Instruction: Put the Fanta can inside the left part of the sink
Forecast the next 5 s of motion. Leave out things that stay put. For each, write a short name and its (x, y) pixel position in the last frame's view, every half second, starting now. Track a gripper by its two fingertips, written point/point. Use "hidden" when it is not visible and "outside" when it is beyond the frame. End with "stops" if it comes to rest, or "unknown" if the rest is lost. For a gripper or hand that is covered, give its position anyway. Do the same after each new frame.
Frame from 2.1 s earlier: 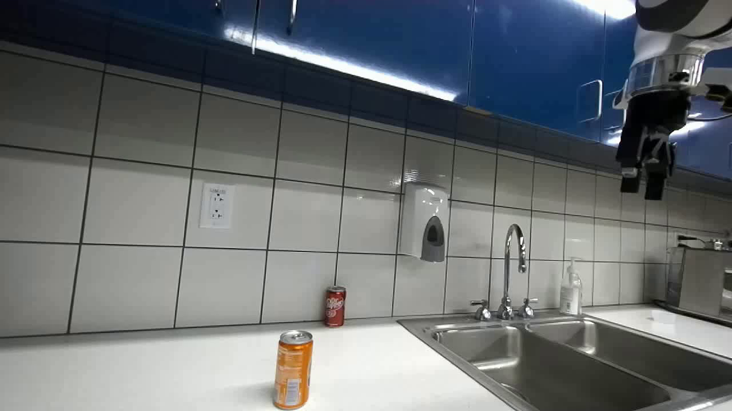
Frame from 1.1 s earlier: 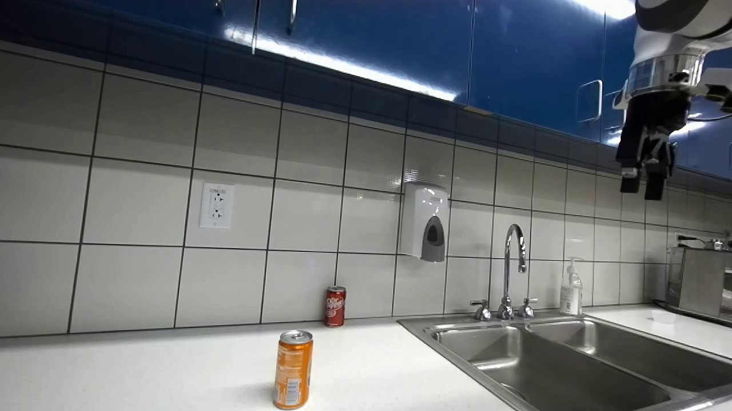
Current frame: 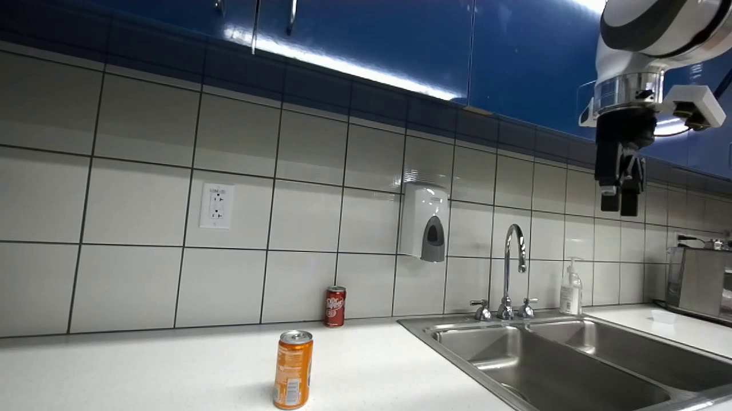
gripper: (626, 216)/(612, 212) (589, 223)/(580, 224) (548, 239)/(541, 246) (515, 257)/(499, 268) (481, 271)/(458, 284) (444, 260)/(416, 268) (407, 270)/(375, 273) (377, 293)/(343, 296) (335, 311)/(297, 321) (328, 309)/(296, 324) (323, 325)/(293, 343)

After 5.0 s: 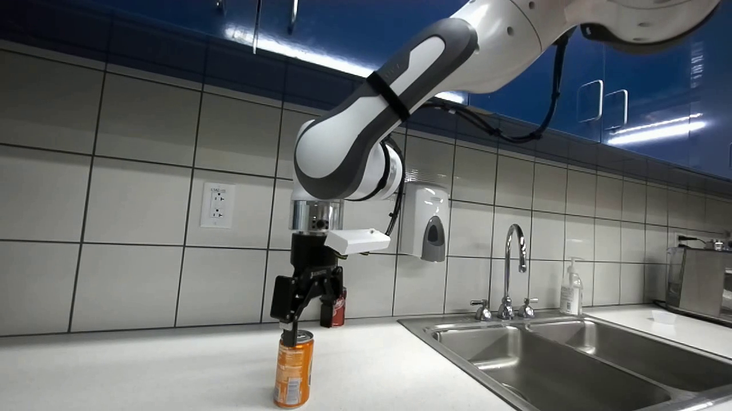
orange Fanta can: (293, 370) (293, 370) (293, 370) (293, 370) (294, 369) (296, 362) (305, 346) (326, 335) (348, 320) (373, 310) (399, 302)
gripper: (323, 325)/(293, 343) (319, 341)/(288, 360) (314, 351)/(282, 371) (306, 361)/(283, 376) (306, 361)/(284, 375) (307, 354)/(285, 367) (314, 341)/(293, 354) (336, 327)/(316, 339) (355, 313)/(337, 324) (380, 304)/(363, 314) (406, 297)/(389, 306)

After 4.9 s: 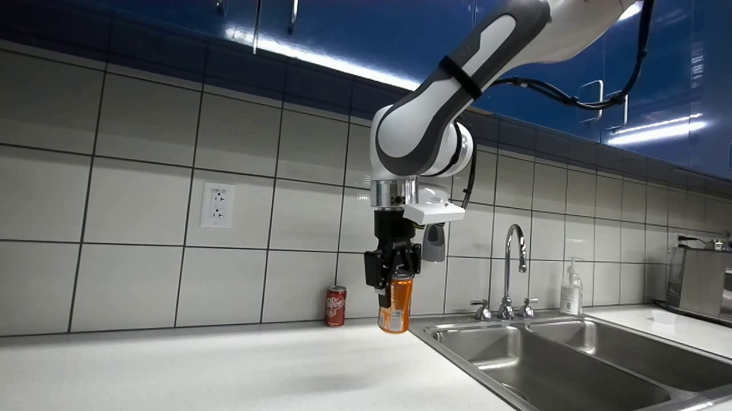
orange Fanta can: (396, 303) (423, 297) (452, 294) (485, 296) (517, 299) (548, 304) (559, 313) (560, 321) (561, 331) (560, 340) (560, 347)
gripper: (403, 298)/(385, 307) (431, 292)/(413, 299) (458, 290)/(439, 294) (489, 293)/(468, 296) (526, 296)/(505, 298) (559, 303)/(537, 304) (571, 311)/(549, 313) (570, 321)/(549, 323) (571, 328)/(551, 331) (570, 336)/(551, 340) (569, 345)/(551, 349)

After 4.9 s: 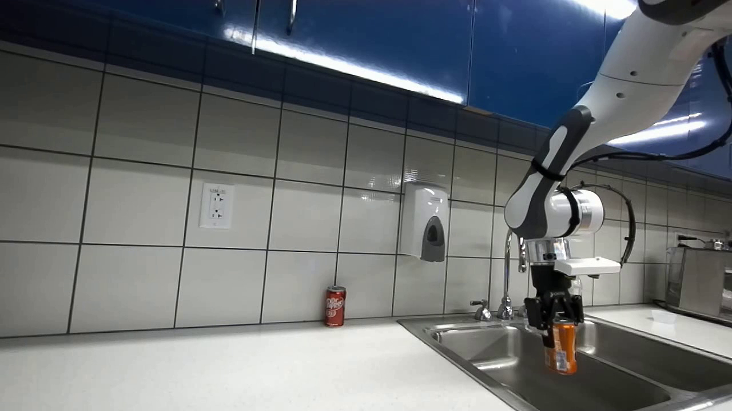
orange Fanta can: (560, 347) (559, 349) (558, 348) (560, 361) (586, 381) (601, 396) (597, 402) (593, 407) (594, 409) stops
gripper: (569, 344)/(551, 348) (568, 345)/(550, 349) (567, 345)/(550, 349) (567, 358)/(551, 363) (591, 376)/(581, 384) (602, 394)/(595, 404) (595, 399)/(588, 410) (590, 409)/outside outside outside (601, 409)/outside

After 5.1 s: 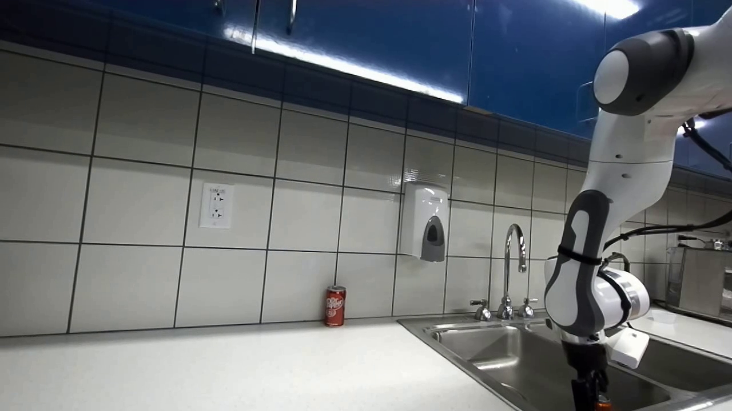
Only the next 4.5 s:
gripper: (601, 409)/outside (599, 400)/outside (598, 386)/(591, 406) (598, 370)/(594, 391) (603, 354)/(604, 377) (593, 340)/(598, 364) (580, 329)/(582, 351) (563, 324)/(557, 342) (548, 321)/(539, 338) (541, 321)/(533, 338)

